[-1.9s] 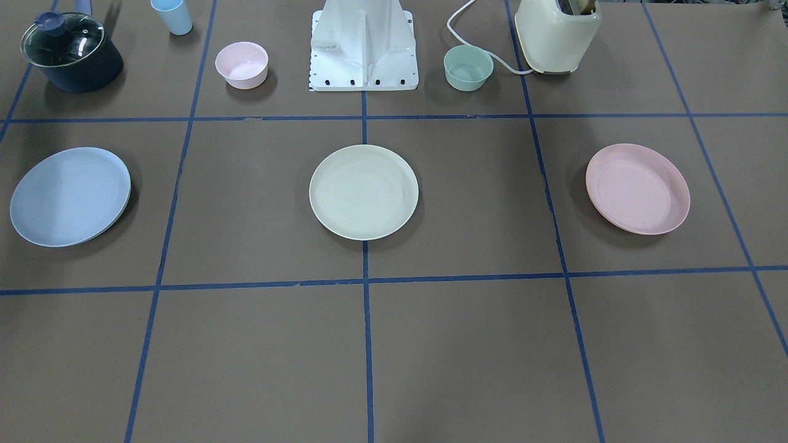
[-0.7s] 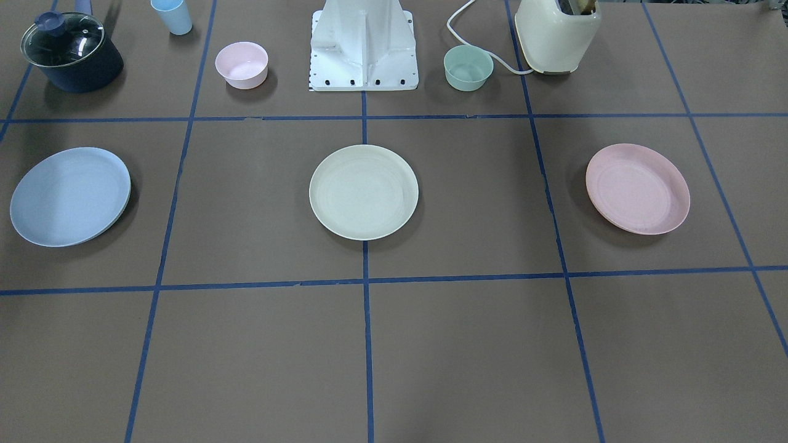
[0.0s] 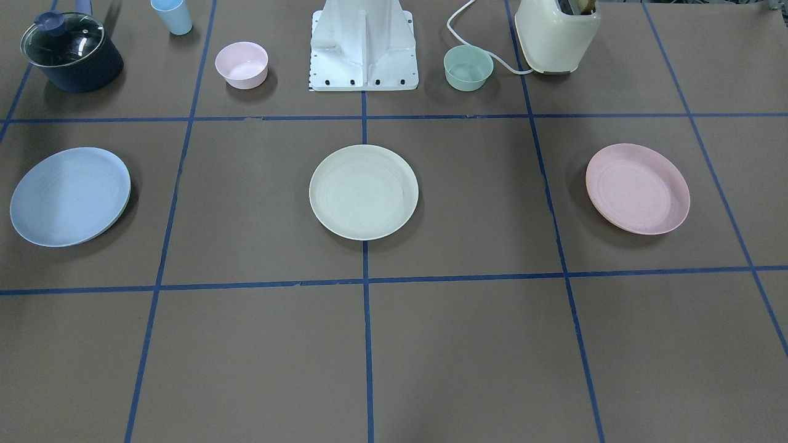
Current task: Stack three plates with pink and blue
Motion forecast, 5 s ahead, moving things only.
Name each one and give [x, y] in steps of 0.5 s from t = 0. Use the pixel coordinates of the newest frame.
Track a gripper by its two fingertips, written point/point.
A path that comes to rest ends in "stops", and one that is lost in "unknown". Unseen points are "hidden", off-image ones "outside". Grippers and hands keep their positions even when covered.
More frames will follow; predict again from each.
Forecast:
pink plate: [638, 188] [638, 188] [638, 188] [638, 188] [638, 188] [638, 188] [638, 188] [608, 190] [521, 182] [433, 175] [368, 175]
robot's left gripper: outside outside outside outside/[771, 140] [739, 171]/[700, 159] [708, 183]/[673, 172] [693, 192]/[666, 184] [658, 197]/[654, 196] [568, 180]/[566, 179] [451, 159]/[449, 159] [419, 171]/[417, 171]
robot's right gripper: outside outside outside outside outside outside outside outside outside [9, 169]/outside [13, 162]/outside

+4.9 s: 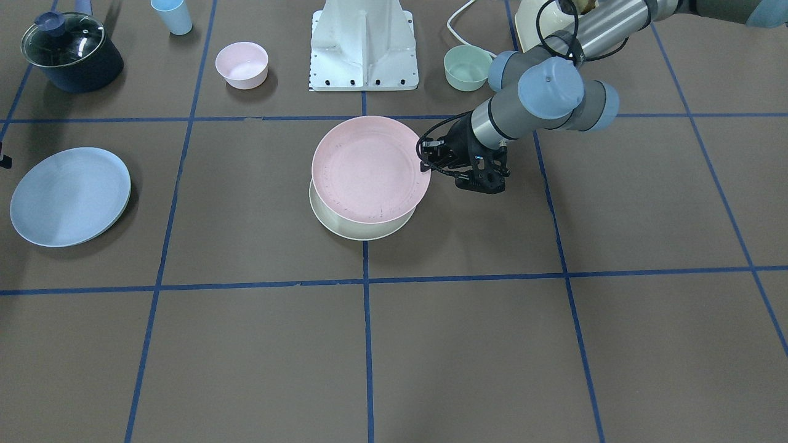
pink plate: [371, 170] [360, 187] stops
blue plate: [70, 197] [70, 197] [70, 197] [70, 197] [70, 197] [72, 197] [75, 196] [88, 194] [145, 190] [263, 186] [298, 186]
robot's left gripper: [425, 168]/[423, 167] [415, 173]/[399, 171] [424, 168]/[388, 161] [427, 168]/[390, 160] [442, 178]/[404, 170] [510, 193]/[473, 181] [569, 191]/[531, 176] [638, 190]/[599, 173] [710, 193]/[667, 174] [727, 191]/[682, 174] [730, 191]/[685, 174]
robot's right gripper: [12, 163]/outside [20, 160]/outside [36, 170]/outside [35, 187]/[2, 196] [36, 193]/outside [39, 196]/[4, 205] [40, 198]/[12, 206] [33, 202]/[32, 203] [72, 188]/[71, 189] [224, 180]/[222, 180] [296, 162]/[295, 162]

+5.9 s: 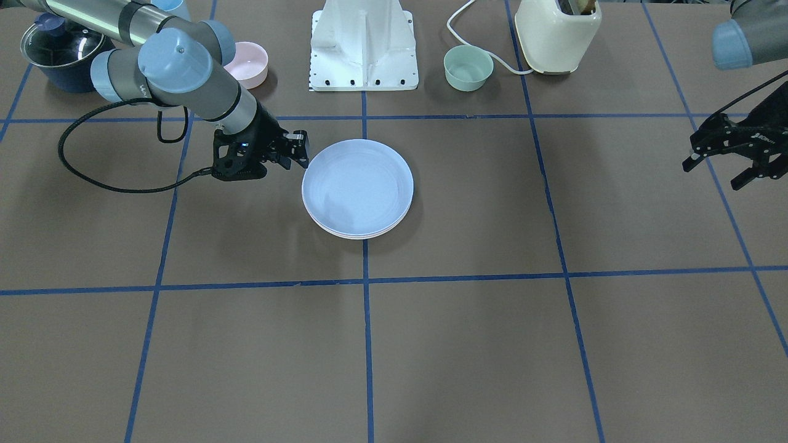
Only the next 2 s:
robot's left gripper: [731, 186]/[686, 169] [764, 179]/[717, 161] outside/[759, 148] outside/[773, 152] outside/[773, 151]
robot's right gripper: [305, 164]/[290, 165] [222, 182]/[185, 180] [51, 181]/[7, 184] outside outside

